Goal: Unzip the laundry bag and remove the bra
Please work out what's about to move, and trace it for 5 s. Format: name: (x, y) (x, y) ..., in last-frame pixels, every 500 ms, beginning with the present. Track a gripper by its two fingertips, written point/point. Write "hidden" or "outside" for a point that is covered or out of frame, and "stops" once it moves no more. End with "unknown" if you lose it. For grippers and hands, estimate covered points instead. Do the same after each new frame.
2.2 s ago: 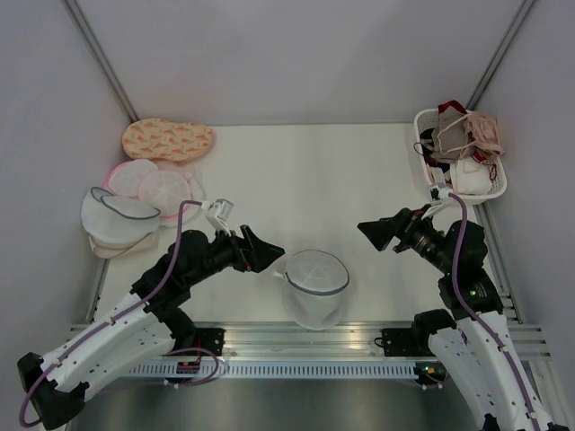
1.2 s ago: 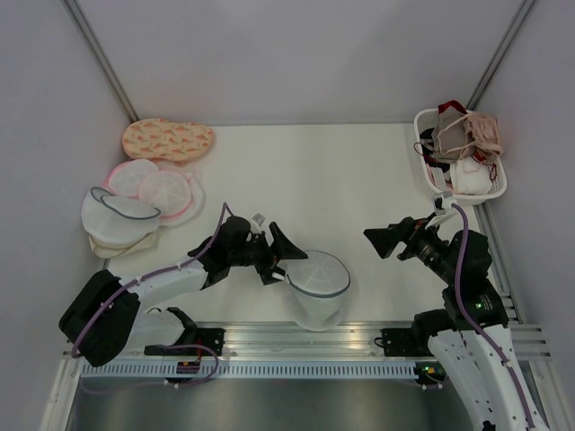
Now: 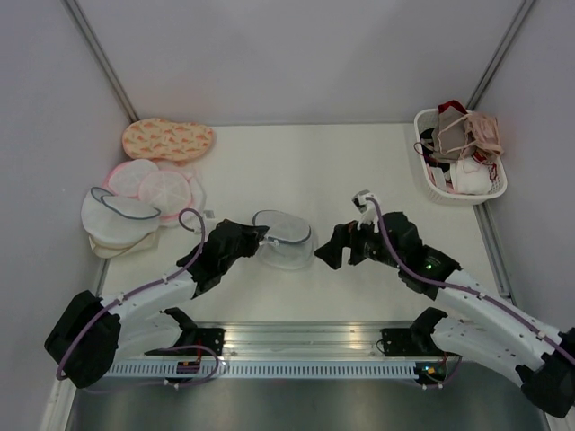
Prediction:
white mesh laundry bag with blue-grey zipper: (285, 240) (288, 242) (291, 247) (291, 245) (290, 244) (290, 244) (290, 246) (291, 240) (276, 210) (274, 233) (274, 233)
robot's left gripper: (266, 228)/(266, 228) (271, 229)/(271, 229) (273, 235)/(273, 235) (273, 233)/(273, 233) (273, 232)/(273, 232) (274, 232)/(274, 232) (272, 235)/(272, 235) (280, 223)/(280, 223) (282, 204)/(282, 204) (277, 223)/(277, 223) (279, 223)/(279, 223)
robot's right gripper: (316, 251)/(338, 241) (290, 254)/(307, 243) (276, 255)/(286, 247) (278, 269)/(288, 261) (272, 258)/(283, 250) (274, 245)/(274, 245) (288, 248)/(288, 248) (277, 267)/(289, 259) (285, 257)/(297, 249) (290, 254)/(303, 246) (281, 261)/(290, 256)

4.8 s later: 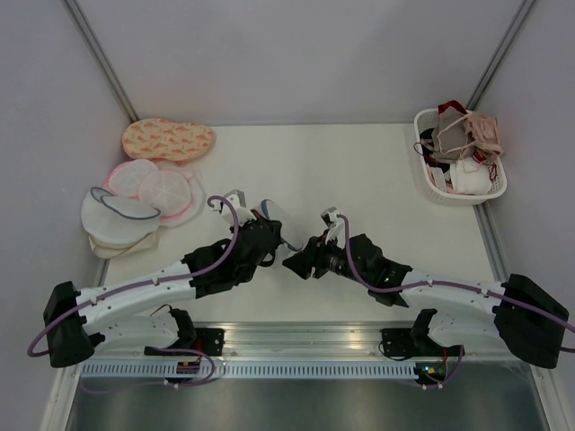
white mesh laundry bag with blue-grey zipper: (274, 233) (273, 235) (273, 237) (274, 241) (276, 243) (282, 241) (310, 235) (320, 237) (315, 242) (313, 246) (311, 250)
robot's left gripper: (278, 222)/(278, 222) (278, 227)/(278, 227) (278, 228)/(278, 228) (277, 229)/(277, 229) (274, 226)/(274, 226) (275, 231)/(275, 231) (279, 217)/(295, 215) (270, 257)/(290, 247) (284, 271)/(301, 255) (293, 263)/(303, 244) (298, 242)/(298, 242)
robot's right gripper: (283, 262)/(293, 256) (278, 260)/(288, 255) (278, 254)/(283, 251) (285, 250)/(285, 250) (296, 260)/(296, 260) (313, 257)/(313, 257) (338, 242)/(338, 242) (328, 253)/(328, 253) (305, 261)/(305, 261) (303, 264)/(303, 264) (306, 268)/(306, 268)

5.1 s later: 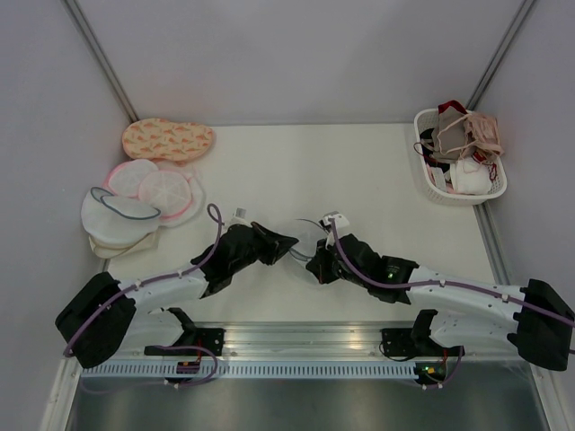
white mesh laundry bag with blue-grey zipper: (311, 251) (311, 247) (316, 239) (321, 230) (319, 236) (315, 244) (311, 247) (302, 244) (302, 239) (307, 230) (307, 234)
robot's left gripper: (296, 239)/(296, 239) (299, 234)/(299, 234) (308, 228)/(308, 228) (282, 209)/(303, 203) (277, 254)/(296, 242) (300, 250)/(316, 236) (311, 244)/(311, 244) (290, 233)/(290, 233) (293, 227)/(293, 227) (278, 214)/(298, 207) (276, 243)/(295, 232)
robot's right gripper: (308, 266)/(308, 266) (330, 264)/(330, 264) (347, 245)/(347, 245) (349, 240)/(349, 240) (311, 256)/(311, 256) (302, 268)/(302, 268) (306, 269)/(306, 269) (316, 273)/(316, 273) (339, 261)/(339, 261) (342, 247)/(342, 247) (301, 265)/(301, 265)

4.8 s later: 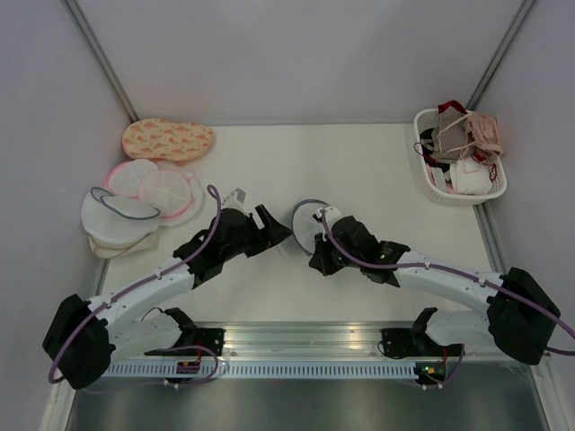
white mesh laundry bag with blue-grey zipper: (307, 232) (305, 238) (303, 240) (296, 240) (295, 243) (295, 243) (295, 243) (296, 244) (297, 244) (311, 243) (316, 243)
robot's left gripper: (270, 240)/(290, 231) (295, 249)/(310, 241) (300, 241)/(300, 241) (291, 235)/(291, 235) (278, 239)/(294, 229) (245, 229)/(263, 217) (232, 245)/(251, 232) (230, 247)/(248, 235) (234, 249)/(254, 236) (263, 231)/(283, 226) (278, 234)/(294, 233)
robot's right gripper: (311, 263)/(311, 263) (296, 269)/(296, 269) (300, 271)/(300, 271) (311, 275)/(311, 275) (329, 263)/(329, 263) (322, 263)/(339, 254) (289, 264)/(304, 251) (299, 249)/(299, 249) (333, 227)/(338, 226) (344, 240)/(370, 240) (331, 244)/(353, 242)

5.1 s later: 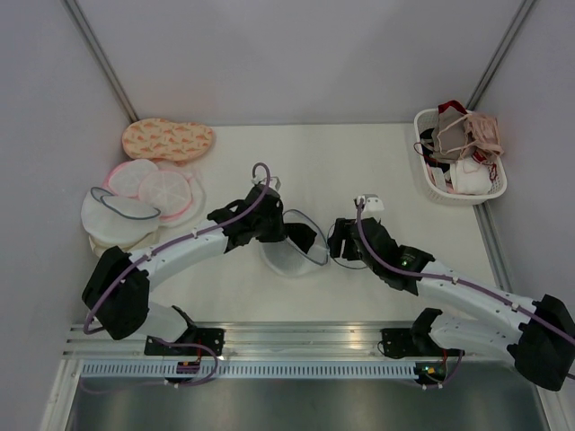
black bra: (296, 241) (295, 242) (293, 243) (300, 230) (353, 177) (454, 115) (465, 122) (458, 138) stops
robot's left gripper: (283, 235)/(286, 235) (279, 240)/(279, 240) (280, 241)/(280, 241) (279, 242)/(279, 242) (277, 246)/(277, 246) (274, 251)/(274, 251) (273, 253)/(273, 253) (276, 253)/(276, 253) (275, 251)/(282, 250) (263, 246)/(285, 244) (255, 241)/(273, 243)
robot's right gripper: (329, 241)/(351, 239) (305, 242)/(322, 240) (292, 238)/(305, 236) (301, 235)/(301, 235) (373, 171)/(373, 171) (482, 109)/(482, 109) (484, 117)/(488, 122) (476, 114)/(492, 135) (399, 168)/(422, 179) (352, 228)/(371, 226) (355, 244)/(376, 252)

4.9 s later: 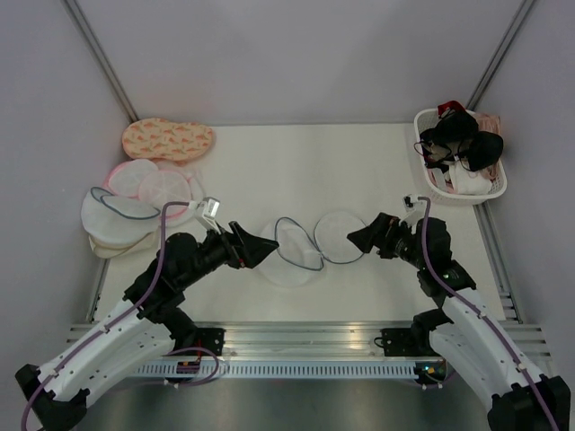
white mesh laundry bag with blue-grey zipper: (313, 248) (313, 248) (313, 248) (314, 236) (297, 231) (263, 242) (248, 249) (247, 251) (247, 251) (251, 247) (248, 194)
robot's left gripper: (259, 240)/(277, 242) (248, 243)/(266, 245) (238, 245)/(257, 245) (229, 247)/(248, 247) (224, 249)/(244, 248) (208, 255)/(226, 252) (197, 258)/(215, 250) (219, 257)/(244, 249) (228, 259)/(257, 253) (245, 255)/(255, 253) (247, 220)/(247, 220)
robot's right gripper: (349, 235)/(369, 238) (364, 239)/(383, 253) (359, 236)/(366, 242) (365, 224)/(365, 224) (341, 196)/(341, 196) (284, 218)/(284, 218) (242, 274)/(250, 261) (266, 251)/(280, 238) (314, 243)/(333, 235) (331, 245)/(350, 239) (338, 246)/(356, 240)

